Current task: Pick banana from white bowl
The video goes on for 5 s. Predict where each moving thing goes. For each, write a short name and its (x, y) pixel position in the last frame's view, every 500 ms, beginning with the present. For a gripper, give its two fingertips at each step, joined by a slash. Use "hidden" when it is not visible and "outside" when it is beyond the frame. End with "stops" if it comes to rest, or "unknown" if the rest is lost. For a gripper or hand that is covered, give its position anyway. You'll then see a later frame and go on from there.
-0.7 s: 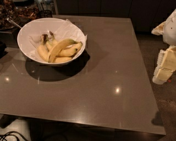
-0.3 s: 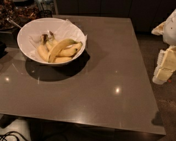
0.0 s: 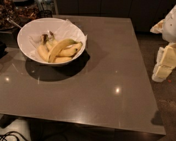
robot gripper: (157, 79)/(151, 31) (147, 73)/(137, 30) (138, 68)/(127, 29) (128, 64)/(117, 26) (114, 57)/(103, 21) (100, 53)/(89, 19) (86, 49)/(75, 18) (75, 47)/(64, 18) (69, 47)/(59, 23) (65, 49)/(56, 30) (63, 50)/(55, 36)

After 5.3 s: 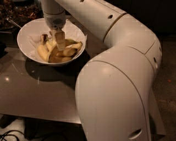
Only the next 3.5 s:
yellow banana: (60, 48) (60, 48) (60, 48) (61, 48) (63, 47) (64, 45) (66, 44) (68, 45)
robot gripper: (62, 50)/(54, 39) (63, 52)/(55, 42) (63, 52)/(57, 44) (64, 52)/(59, 44) (65, 50)/(61, 43) (67, 47)/(64, 40) (69, 47)/(66, 40) (71, 49)/(68, 40)

